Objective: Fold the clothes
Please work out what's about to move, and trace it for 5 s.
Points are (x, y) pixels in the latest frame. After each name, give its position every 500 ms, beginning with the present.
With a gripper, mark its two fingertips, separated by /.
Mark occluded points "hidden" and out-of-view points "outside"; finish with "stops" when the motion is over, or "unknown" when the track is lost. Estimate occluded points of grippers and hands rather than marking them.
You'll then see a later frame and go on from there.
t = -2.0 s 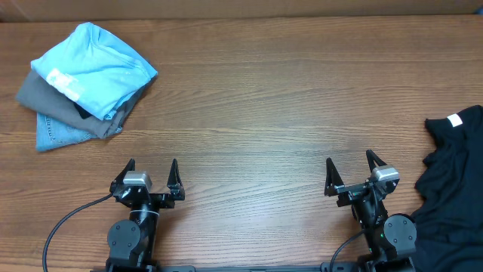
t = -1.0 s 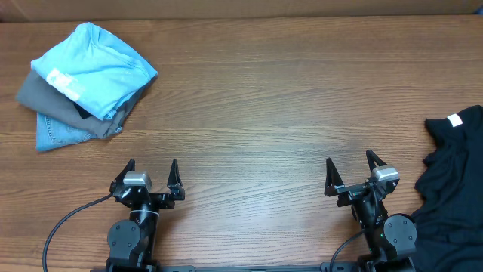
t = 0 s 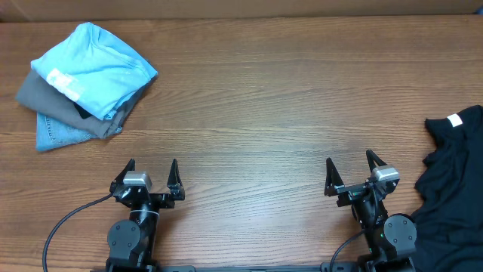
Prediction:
black T-shirt: (455, 206) (455, 206) (455, 206) (455, 206) (455, 206) (455, 206) (455, 206) (450, 202) (422, 189) (386, 173) (379, 169)
robot's left gripper: (133, 161)/(172, 159) (133, 161)/(172, 159) (130, 160)/(169, 157) (121, 147)/(167, 150) (130, 114)/(176, 119) (148, 96)/(190, 101) (155, 101)/(194, 105) (155, 98)/(194, 103) (155, 97)/(194, 102) (149, 93)/(190, 98) (195, 99)/(231, 108)
robot's right gripper: (329, 160)/(367, 152) (329, 161)/(366, 152) (322, 166)/(356, 155) (326, 148)/(362, 141) (315, 113)/(352, 114) (357, 102)/(389, 122) (430, 129)/(442, 156) (430, 146)/(433, 153) (372, 100)/(372, 100) (262, 115)/(278, 118) (334, 68)/(353, 77)

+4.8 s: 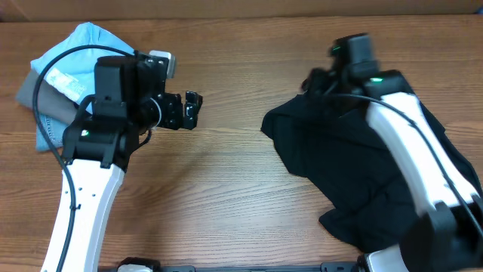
black T-shirt: (379, 169) (379, 169) (379, 169) (366, 168) (333, 165) (300, 162) (296, 164) (293, 165) (293, 165) (284, 160) (261, 148)
robot's left gripper: (160, 94)/(199, 99) (240, 115)/(268, 127) (267, 133)/(281, 142) (270, 131)/(282, 138) (262, 141)/(262, 141) (163, 142)/(163, 142) (159, 132)/(160, 132) (218, 79)/(244, 89) (260, 81)/(265, 84) (250, 87)/(250, 87) (176, 77)/(176, 77)
robot's right gripper: (305, 87)/(321, 93) (353, 77)/(374, 88) (355, 88)/(376, 100) (357, 92)/(377, 103) (358, 99)/(378, 110) (364, 94)/(385, 105) (355, 99)/(377, 112) (351, 100)/(372, 113) (354, 103)/(376, 117) (354, 107)/(379, 122) (361, 114)/(384, 132)

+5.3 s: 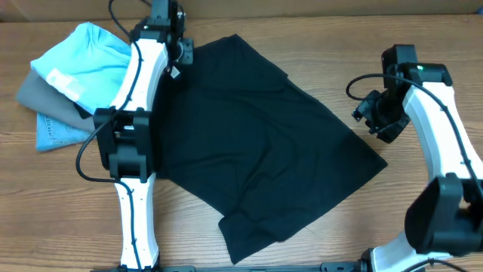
black T-shirt: (246, 141) (246, 141) (276, 136) (311, 132) (320, 132) (320, 132) (313, 135) (300, 139) (286, 143) (284, 144) (281, 144)
robot's left gripper: (180, 55)/(184, 55) (167, 26)/(179, 27) (164, 34)/(176, 35) (166, 40)/(181, 41) (190, 63)/(200, 65) (209, 125)/(215, 127) (201, 145)/(202, 145) (165, 172)/(165, 172) (159, 154)/(164, 153) (220, 90)/(223, 91) (209, 92)/(212, 92)
robot's right gripper: (360, 123)/(378, 137) (380, 161)/(392, 175) (382, 157)/(382, 157) (459, 79)/(467, 95) (440, 88)/(450, 110) (426, 81)/(438, 103) (423, 84)/(435, 106) (423, 92)/(437, 116) (407, 107)/(420, 126) (398, 100)/(411, 119) (386, 106)/(400, 124)

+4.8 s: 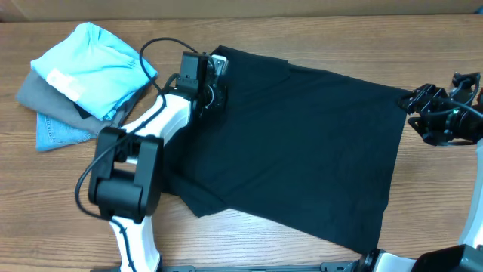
black T-shirt: (284, 144) (277, 143) (260, 139) (256, 138) (256, 138) (254, 137) (251, 136) (251, 135) (251, 135) (253, 135) (271, 134)
robot's left gripper: (218, 90)/(221, 91) (185, 92)/(185, 92) (171, 89)/(174, 88) (164, 65)/(169, 65) (211, 62)/(213, 63) (208, 76)/(208, 76) (173, 68)/(174, 68) (184, 33)/(188, 33) (178, 16)/(183, 17) (178, 20)/(183, 21) (177, 23)/(184, 25)
robot's right gripper: (393, 103)/(407, 121) (381, 107)/(397, 124) (383, 122)/(400, 142) (375, 132)/(385, 144) (361, 133)/(371, 146) (374, 116)/(387, 129) (369, 130)/(384, 144) (367, 153)/(381, 167) (357, 149)/(366, 158) (361, 155)/(362, 156) (394, 133)/(397, 136)

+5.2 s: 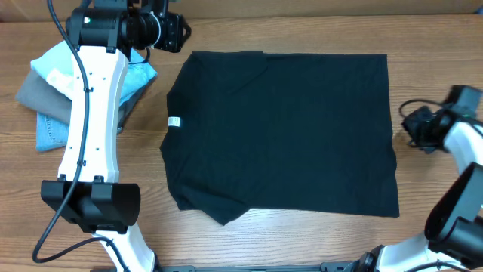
black T-shirt: (279, 134) (279, 134) (279, 134) (279, 134) (279, 134) (280, 133) (281, 132) (281, 131) (281, 130) (281, 126) (280, 119)
robot's left gripper: (173, 31)/(188, 34) (143, 69)/(168, 72) (164, 143)/(182, 142) (167, 172)/(194, 169) (177, 195)/(196, 192) (196, 191)/(196, 191) (199, 170)/(199, 170) (200, 167)/(200, 167) (200, 166)/(200, 166) (196, 164)/(196, 164) (192, 130)/(192, 130)
robot's right gripper: (406, 123)/(413, 133) (402, 119)/(411, 131) (402, 121)/(413, 135) (399, 125)/(411, 140) (399, 124)/(412, 140) (403, 129)/(417, 147) (395, 170)/(404, 189) (381, 193)/(386, 209) (379, 206)/(380, 206) (390, 192)/(390, 192) (393, 164)/(393, 164)

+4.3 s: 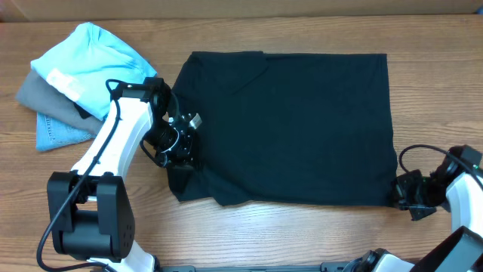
black T-shirt: (281, 128) (280, 122) (280, 115) (279, 110) stops
robot's left gripper: (200, 168)/(200, 168) (192, 138)/(192, 138) (191, 125)/(191, 125) (183, 121)/(184, 121) (172, 114)/(191, 117) (176, 112)/(190, 114) (213, 140)/(226, 146) (217, 143)/(225, 147) (223, 126)/(223, 126) (228, 109)/(235, 112) (202, 113)/(218, 121)
robot's right gripper: (389, 198)/(389, 198) (390, 175)/(390, 176) (397, 149)/(397, 149) (384, 137)/(384, 137) (383, 122)/(390, 142) (370, 131)/(378, 150) (367, 132)/(376, 150) stops

